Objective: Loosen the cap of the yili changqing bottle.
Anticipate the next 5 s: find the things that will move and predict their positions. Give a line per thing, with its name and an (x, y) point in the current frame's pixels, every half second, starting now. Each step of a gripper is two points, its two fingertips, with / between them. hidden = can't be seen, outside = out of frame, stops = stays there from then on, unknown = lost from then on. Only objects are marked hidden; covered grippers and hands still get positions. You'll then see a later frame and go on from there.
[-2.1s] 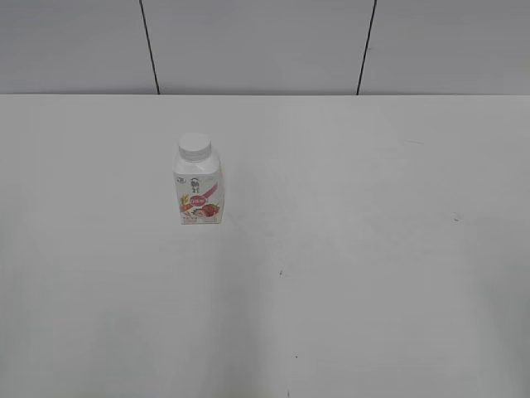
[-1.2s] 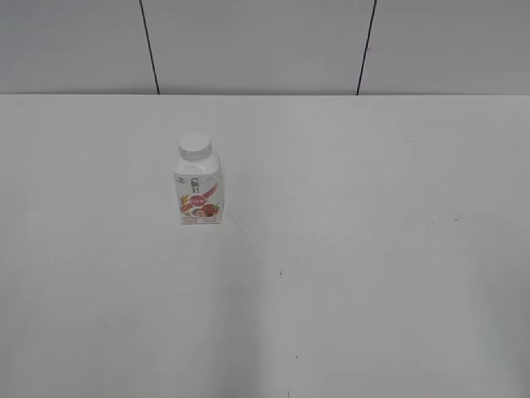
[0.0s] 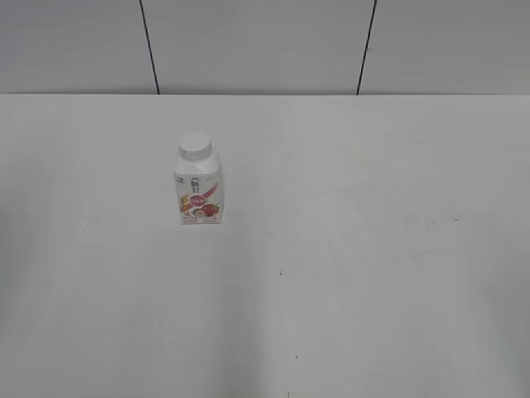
robot's left gripper: outside outside (3, 112)/(30, 115) (59, 129)/(82, 139) (93, 184)/(108, 199) (131, 179)/(145, 197) (151, 181)/(157, 208) (173, 175)/(176, 201) (190, 185)/(189, 211) (211, 193)/(209, 220) (213, 194)/(212, 215)

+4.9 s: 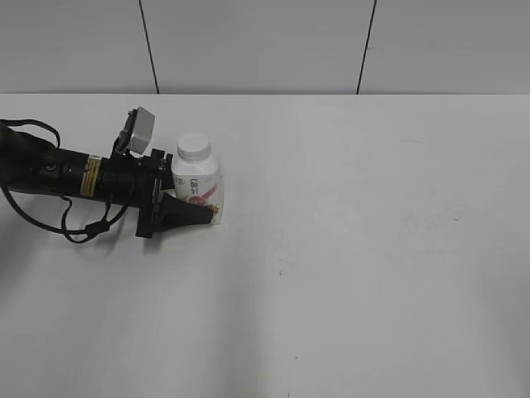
white yogurt bottle: (198, 185) (201, 187) (250, 192) (287, 185) (283, 186) (282, 191) (282, 195) stops
white bottle cap: (194, 147) (198, 149) (250, 153) (289, 145) (285, 147) (284, 152) (284, 156) (284, 159) stops
robot's left gripper: (214, 193)/(212, 217) (214, 195)/(213, 215) (265, 202)/(263, 224) (296, 190)/(302, 211) (293, 197)/(300, 216) (293, 199)/(300, 218) (293, 200)/(298, 221) (293, 205)/(298, 226) stops
robot's right gripper: outside outside outside outside outside outside outside outside outside outside (371, 113)/(424, 124)

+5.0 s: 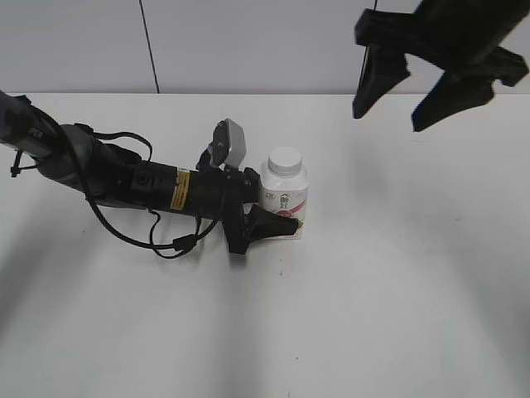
robot's right gripper: (361, 112)/(413, 123) (288, 127)/(336, 136) (265, 140)/(310, 149) (263, 150)/(307, 158) (267, 158)/(304, 164) (267, 160)/(304, 166) (268, 165)/(303, 170) (271, 167)/(302, 170) (274, 172)/(299, 164) (281, 180)/(295, 163) (288, 184)/(291, 162)

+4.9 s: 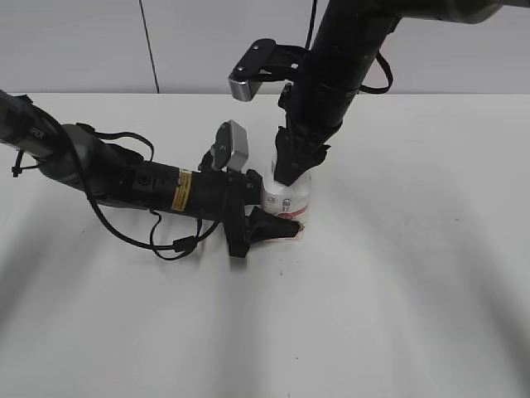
robot's right gripper: (286, 183)/(292, 162) (293, 185)/(286, 161) (294, 185)/(283, 161) (289, 188)/(278, 162) (288, 193)/(278, 163) (284, 178)/(283, 149) (283, 158)/(315, 146) (274, 147)/(314, 147) (269, 149)/(309, 151) (269, 159)/(309, 161) (269, 171)/(308, 173)

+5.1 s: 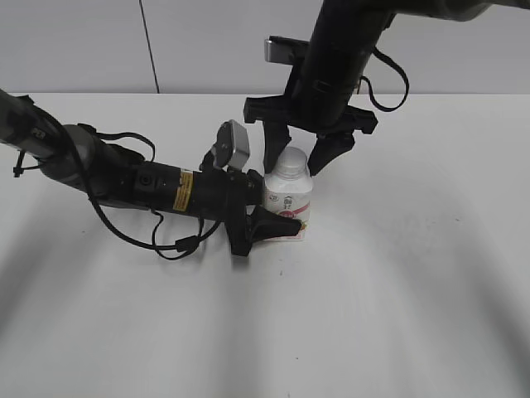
robot's right gripper: (269, 169)/(308, 171) (270, 166)/(309, 168) (274, 165)/(305, 166) (276, 168)/(302, 161) (286, 175)/(296, 157) (293, 177)/(289, 155) (292, 178)/(287, 155) (290, 186)/(283, 153) (288, 180)/(285, 146) (272, 157)/(292, 132) (275, 149)/(318, 143)

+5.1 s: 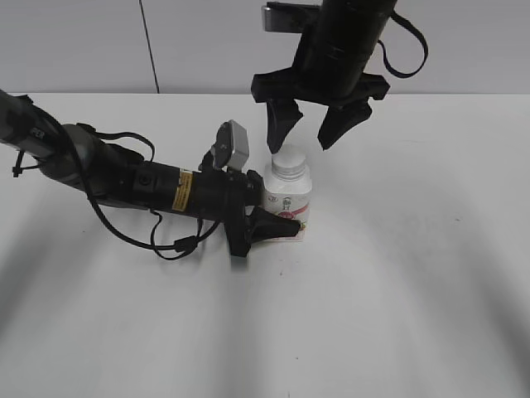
white bottle cap: (288, 160) (288, 160) (288, 160) (289, 160) (290, 160) (290, 160) (289, 159) (288, 154) (286, 134) (340, 154) (405, 181)
robot's right gripper: (275, 148)/(319, 144) (267, 138)/(313, 139) (264, 159)/(308, 160) (267, 161)/(305, 162) (273, 166)/(303, 166) (274, 168)/(302, 164) (285, 177)/(294, 158) (291, 177)/(289, 155) (282, 150)/(282, 127) (322, 125)/(337, 108) (395, 152)/(419, 150)

